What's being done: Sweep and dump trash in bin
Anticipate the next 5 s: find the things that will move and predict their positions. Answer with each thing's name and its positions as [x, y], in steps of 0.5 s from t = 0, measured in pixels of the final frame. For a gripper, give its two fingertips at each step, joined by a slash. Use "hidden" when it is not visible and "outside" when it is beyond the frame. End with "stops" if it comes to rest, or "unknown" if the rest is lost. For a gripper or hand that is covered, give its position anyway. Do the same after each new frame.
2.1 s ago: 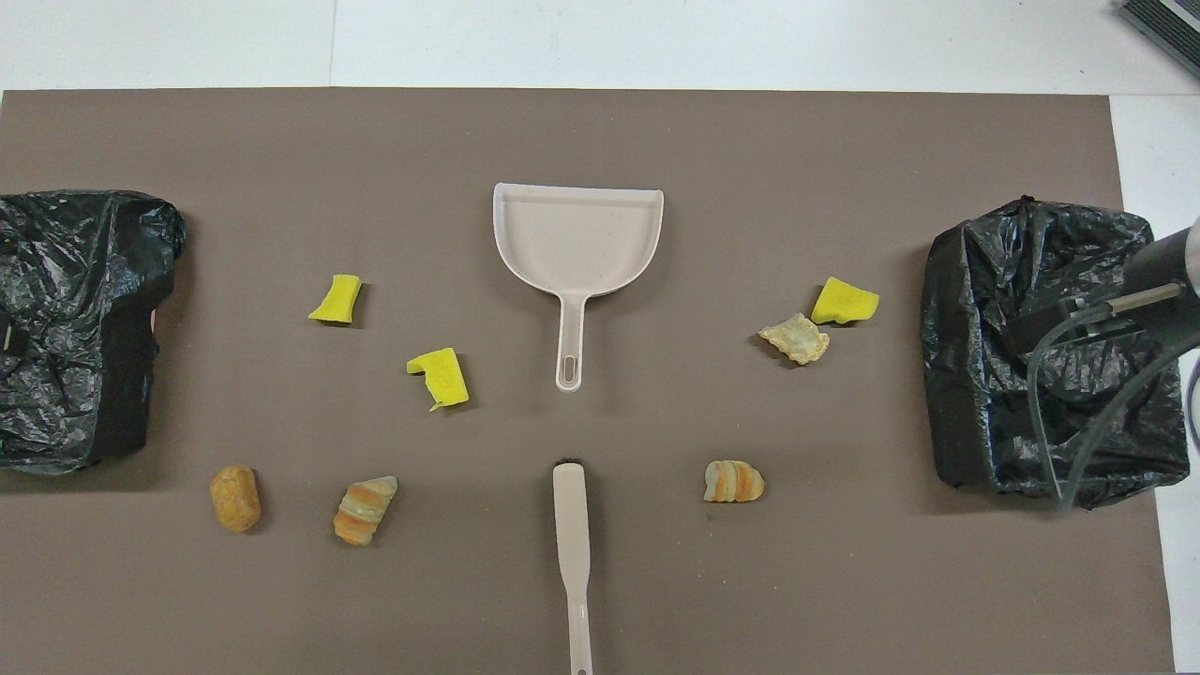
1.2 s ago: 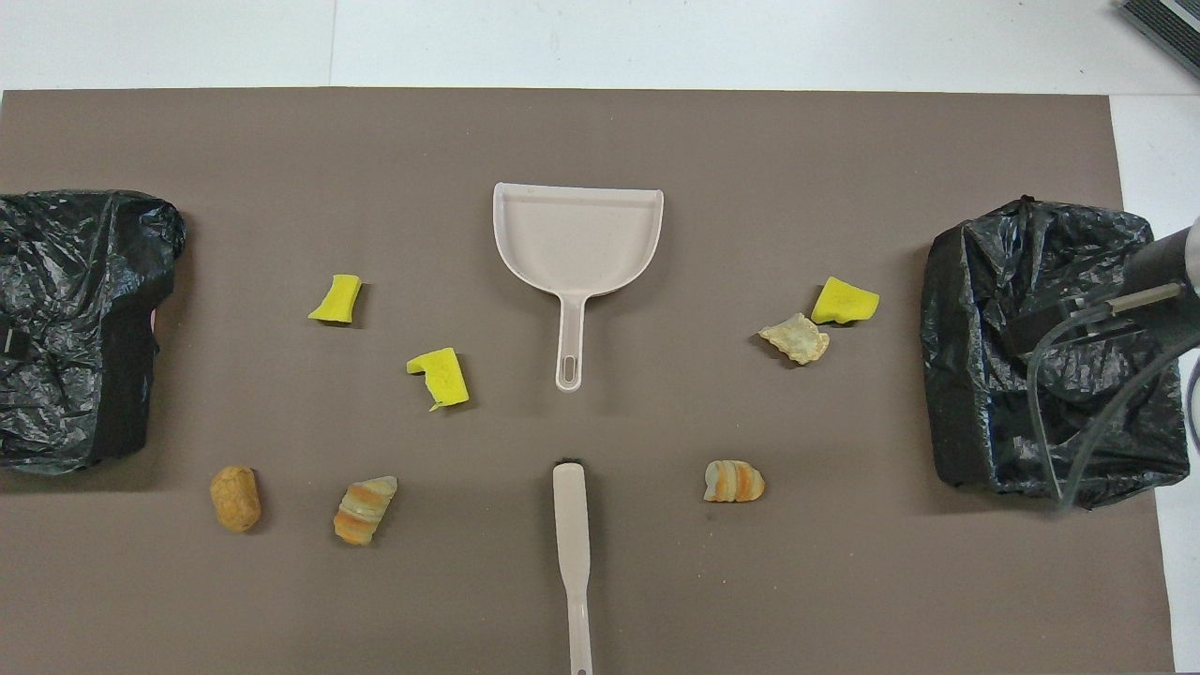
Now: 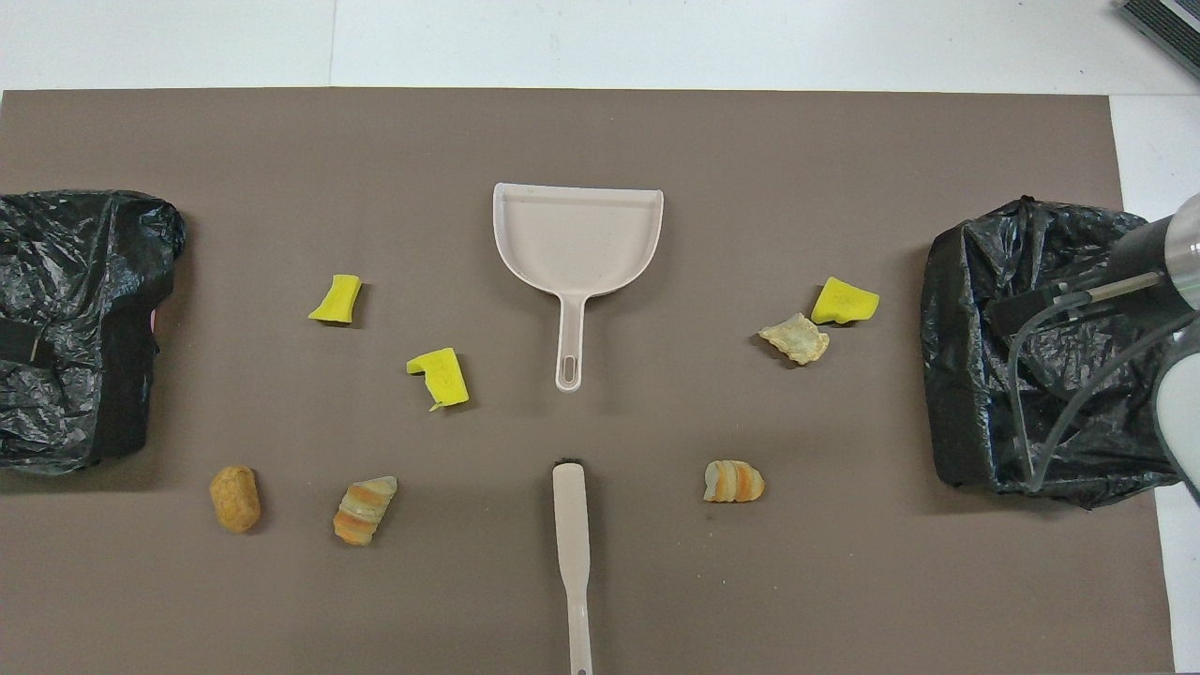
beige dustpan: [578, 259] [578, 259] [578, 259] [578, 259] [578, 259] [578, 259] [578, 259] [578, 259] [582, 259] [606, 255] [653, 236]
robot's left gripper: [38, 355]/outside [128, 390]/[17, 372] [300, 425]/[201, 406] [443, 465]/[353, 451] [522, 526]/[439, 513] [573, 593]/[498, 580] [606, 630]/[531, 622] [606, 635]/[535, 630] [606, 639]/[540, 635] [606, 642]/[541, 640] [586, 639]/[561, 639]
robot's right gripper: [1091, 297]/[996, 319] [1084, 293]/[987, 306] [1057, 304]/[964, 310] [1040, 308]/[949, 314] [894, 299]/[812, 297] [757, 310]/[688, 302] [655, 317]/[592, 304] [604, 335]/[547, 325] [602, 345]/[555, 338] [600, 342]/[577, 340] [687, 313]/[660, 314]

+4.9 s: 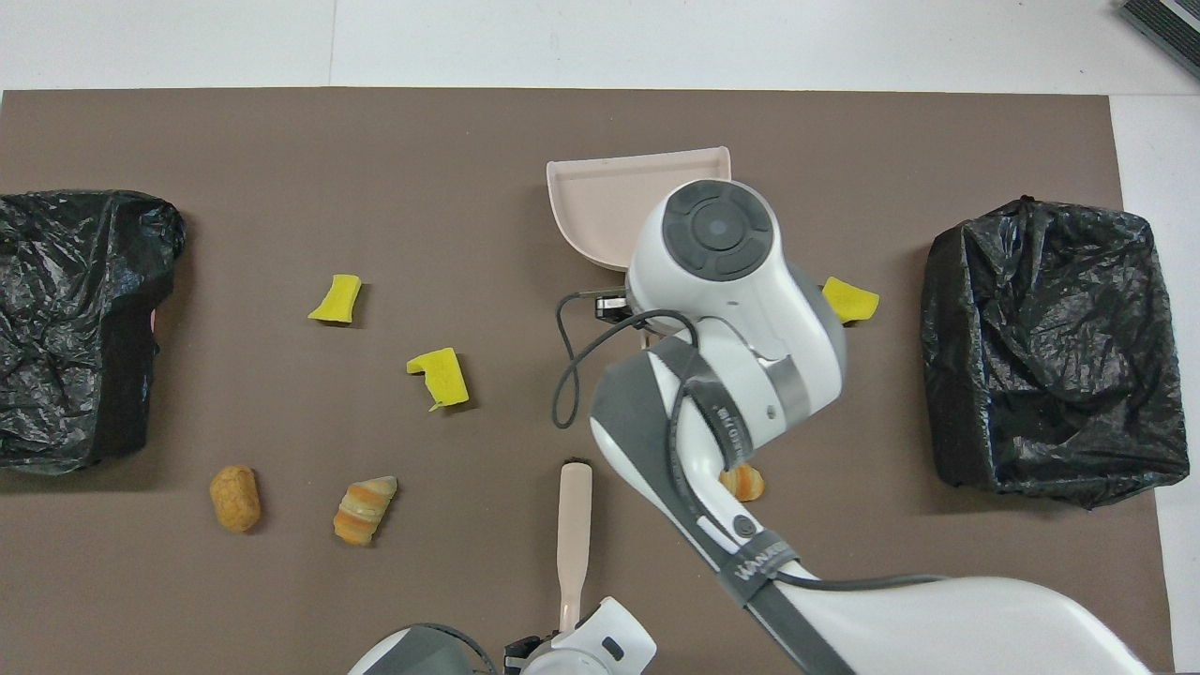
beige dustpan: [643, 236] [701, 234] [720, 289] [698, 342] [674, 374] [668, 384] [662, 395] [657, 400] [653, 403] [650, 404] [643, 407]
beige hand brush: [572, 572] [553, 559] [496, 524] [395, 516] [270, 521] [201, 553] [234, 571] [295, 548] [363, 496] [409, 462] [445, 463]
L-shaped yellow sponge scrap: [441, 377] [441, 377] [441, 377] [441, 377] [441, 377] [441, 377] [441, 377] [441, 377] [441, 377] [459, 377] [508, 381]
brown nugget: [234, 499] [234, 499] [234, 499] [234, 499] [234, 499] hidden [234, 499] [293, 470] [359, 421] [418, 387] [471, 384]
striped croissant piece: [364, 510] [364, 510] [364, 510] [364, 510] [364, 510] [364, 510] [364, 510] [365, 509] [410, 474] [458, 448] [494, 446]
robot's left gripper: [586, 639]/[560, 639] [569, 626]/[549, 627] [516, 583]/[495, 587] [423, 582]/[401, 589] [309, 579]/[285, 589] [241, 600]/[219, 615] [274, 609]/[253, 624] [341, 588]/[322, 602] [408, 540]/[390, 552] [440, 503]/[422, 511] [466, 516]/[446, 519]
robot's right gripper: [661, 317]/[634, 318] [761, 319]/[734, 327] [827, 333]/[811, 356] [815, 365]/[807, 391] [780, 368]/[778, 395] [770, 373]/[769, 399] [765, 382]/[764, 407] [758, 388]/[758, 413] stops

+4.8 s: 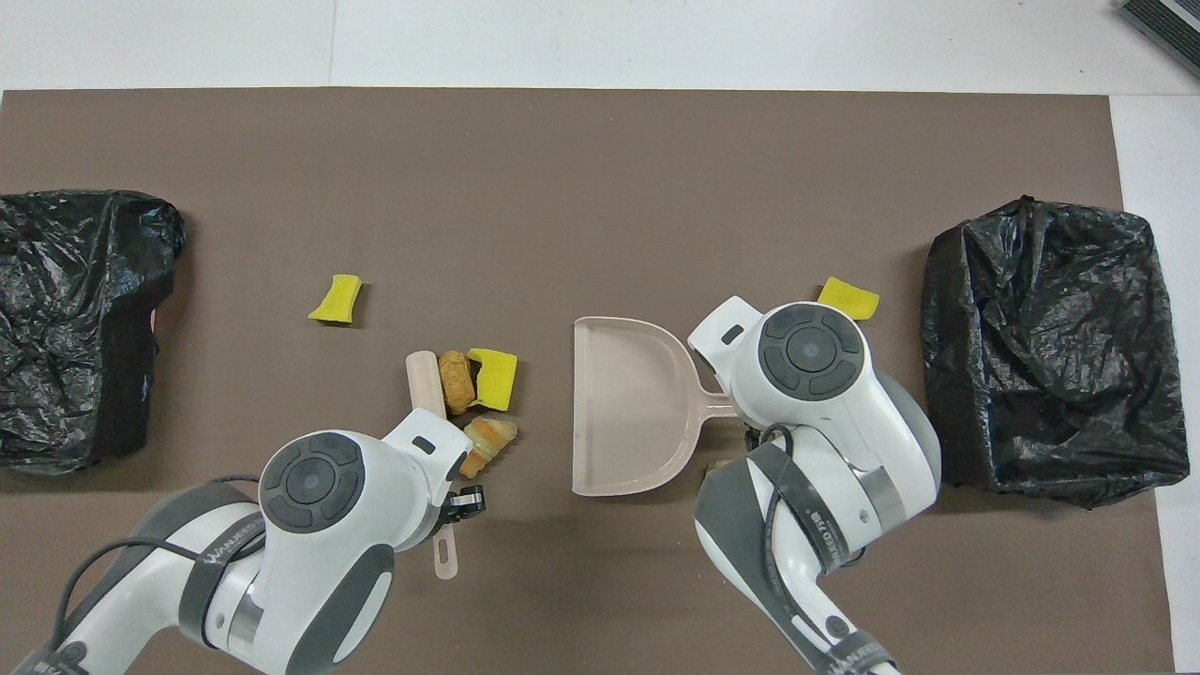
beige dustpan: [649, 405] [631, 411] [617, 417] [612, 418] [611, 418] [611, 418] [617, 420] [626, 427] [625, 427] [616, 429] [607, 431]
beige hand brush: [433, 459] [472, 471] [503, 479] [539, 459] [545, 436] [483, 393] [378, 341] [273, 320] [242, 322] [257, 336] [315, 355]
small yellow sponge scrap: [337, 300] [337, 300] [337, 300] [337, 300] [337, 300] [337, 300] [337, 300] [337, 300] [337, 300] [337, 300] [376, 310]
L-shaped yellow sponge scrap: [493, 377] [539, 390] [578, 397] [603, 403] [609, 405] [609, 405] [615, 407] [624, 414] [623, 414] [616, 418] [607, 418]
brown nugget: [456, 381] [504, 390] [542, 395] [568, 394] [576, 394] [572, 394] [577, 395] [586, 403] [585, 403] [578, 405] [569, 405]
striped croissant piece: [484, 444] [516, 451] [550, 461] hidden [559, 467] [557, 467] [562, 467] [569, 474] [570, 474] [562, 476] [552, 476]
robot's left gripper: [454, 510]/[434, 515] [484, 524]/[464, 526] [512, 539]/[492, 539] [547, 528]/[526, 527] [567, 495]/[545, 495] [495, 451]/[474, 452] [376, 398]/[355, 397] [264, 378]/[244, 375] [222, 379]/[203, 375] [241, 390]/[222, 386] [292, 403]/[274, 397]
robot's right gripper: [750, 391]/[750, 416] [733, 393]/[734, 418] [713, 399]/[715, 424] [711, 400]/[712, 425] [711, 400]/[712, 425] [711, 400]/[712, 425] [716, 402]/[717, 426] [727, 410]/[727, 435] [726, 411]/[727, 436] [718, 416]/[718, 441] [708, 417]/[708, 442]

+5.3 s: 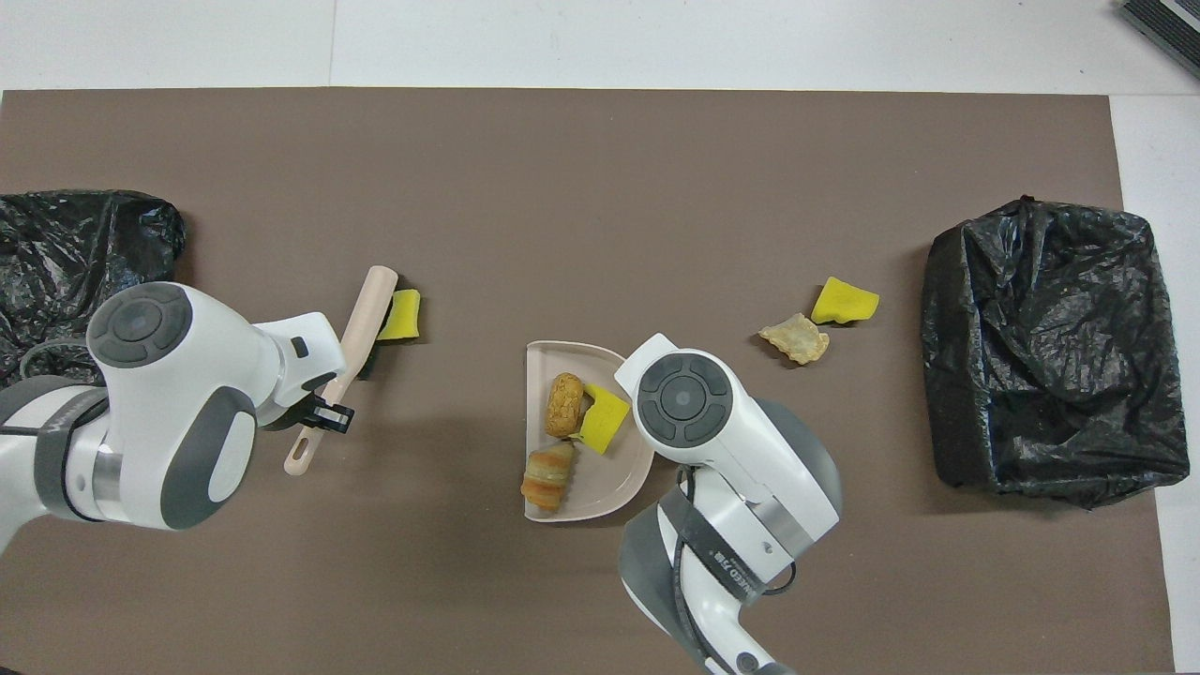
beige dustpan: [602, 431] [602, 431] [602, 431] [602, 431] [602, 431] [602, 431] [602, 430] [605, 424] [619, 411] [676, 380] [745, 373]
beige hand brush: [349, 366] [399, 397] [449, 429] [474, 447] [491, 445] [507, 442] [508, 450] [485, 460] [464, 472] [472, 494] [494, 538]
small yellow sponge scrap: [399, 317] [447, 344] [494, 371] [516, 381] [534, 379] [558, 377] [560, 383] [560, 380] [571, 368] [621, 335] [685, 327]
L-shaped yellow sponge scrap: [602, 418] [602, 418] [602, 418] [602, 418] [606, 424] [617, 441] [617, 443] [619, 438] [632, 426] [690, 393] [763, 385]
brown nugget: [564, 405] [564, 405] [564, 405] [564, 405] [569, 405] [584, 404] [588, 409] [591, 404] [604, 392] [659, 358] [725, 348]
striped croissant piece: [547, 476] [547, 476] [547, 476] [547, 476] [547, 476] [547, 476] [547, 475] [550, 469] [564, 457] [618, 428] [685, 424]
robot's left gripper: [330, 418]/[312, 412] [395, 447]/[376, 442] [443, 483]/[424, 479] [470, 504]/[450, 500] [485, 498]/[466, 494] [504, 498]/[486, 494] [503, 508]/[485, 504] [487, 508]/[467, 507] [467, 529]/[446, 528] [476, 550]/[454, 549] [502, 605]/[480, 606]
robot's right gripper: [705, 416]/[704, 441] [704, 416]/[704, 441] [704, 416]/[704, 441] [705, 417]/[704, 441] [705, 417]/[705, 442] [705, 417]/[705, 441] [706, 417]/[705, 441] [708, 415]/[708, 439] [718, 401]/[717, 426] [792, 358]/[793, 386] [862, 340]/[865, 368]

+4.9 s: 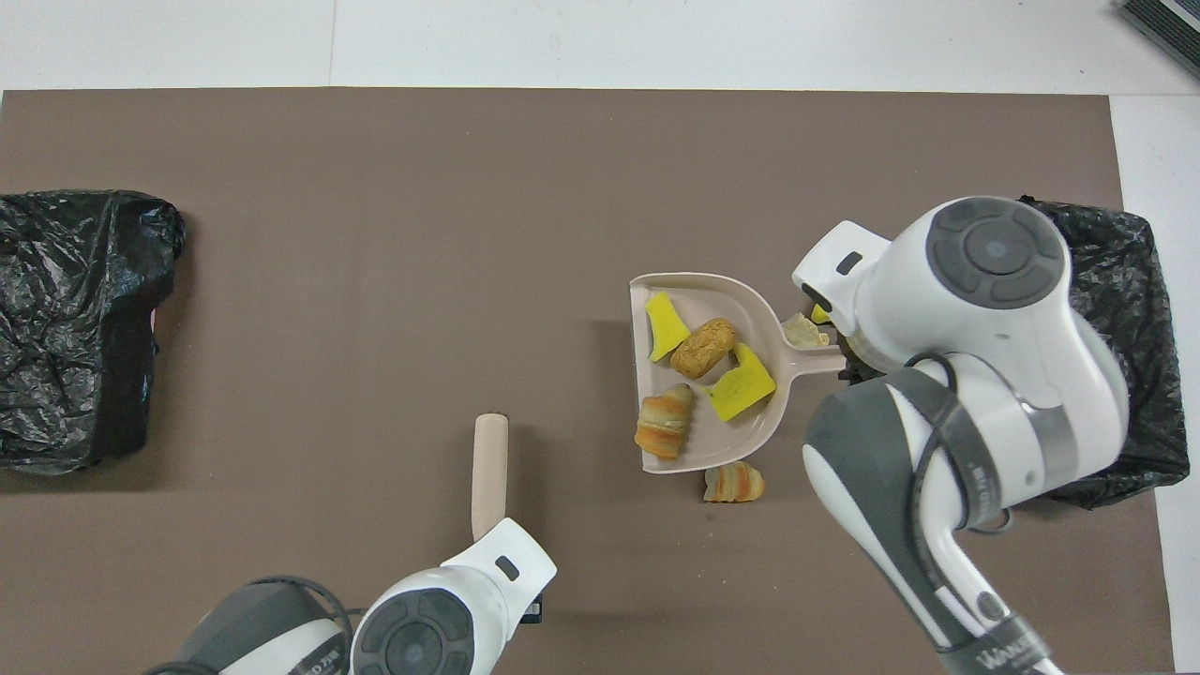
beige dustpan: [722, 371] [854, 379] [1024, 388] [1125, 378] [1173, 386] [1185, 388] [1192, 374] [1188, 365] [1186, 362] [1198, 360] [1197, 357]
beige hand brush: [487, 529] [523, 581] [546, 620] [549, 635] [556, 641] stops
small yellow sponge scrap: [664, 326] [788, 330] [953, 334] [1051, 330] [1095, 341] [1098, 340] [1086, 319] [1074, 319] stops
L-shaped yellow sponge scrap: [741, 383] [872, 394] [1034, 408] [1137, 396] [1182, 402] [1182, 407] [1161, 394] [1129, 395] [1129, 394] [1121, 396] [1108, 399]
brown nugget: [703, 347] [831, 354] [996, 363] [1097, 355] [1140, 366] [1137, 372] [1108, 368] [1058, 391] [1054, 406] [1050, 418] [1050, 418]
striped croissant piece: [664, 422] [785, 435] [941, 444] [1047, 436] [1103, 442] [1101, 444] [1059, 430] [1013, 431] stops
robot's left gripper: [495, 595]/[474, 595] [541, 663]/[519, 663] outside outside outside [551, 633]/[479, 637] [489, 537]/[419, 538] [431, 436]/[360, 434] [324, 345]/[246, 338] [166, 323]/[65, 318] [41, 328]/outside
robot's right gripper: [840, 344]/[842, 372] [985, 344]/[990, 375] [1175, 373]/[1180, 405] outside outside outside outside outside outside outside outside

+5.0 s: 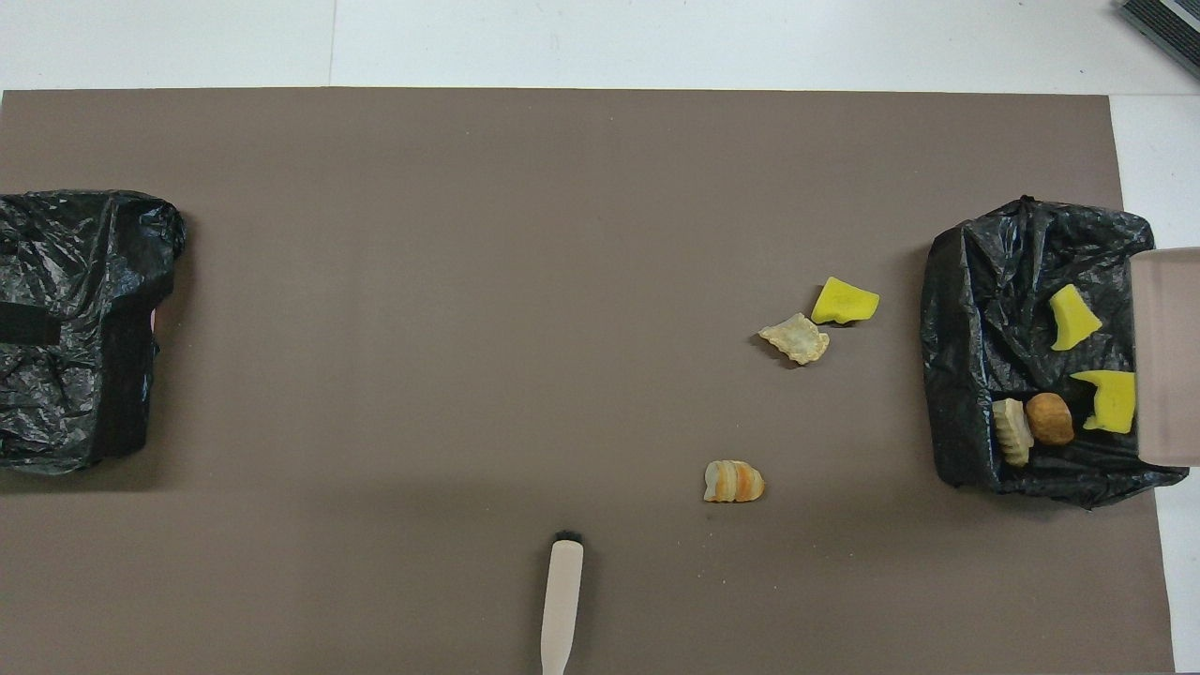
beige dustpan: [1198, 356] [1111, 366] [999, 326] [885, 288] [746, 286] [640, 286] [579, 289] stops
robot's left gripper: [43, 329]/outside [30, 280]/outside [39, 294]/outside [43, 309]/outside [44, 312]/outside [43, 312]/outside [39, 311]/outside [51, 312]/outside [49, 312]/outside [54, 312]/outside [71, 311]/outside
robot's right gripper: outside outside [1152, 366]/[1137, 394] [981, 382]/[954, 397] [776, 382]/[749, 388] [643, 376]/[617, 375] [585, 373]/[549, 370] [615, 351]/[540, 341] [756, 286]/[676, 282] [948, 235]/[868, 243] [1076, 252]/[994, 268]

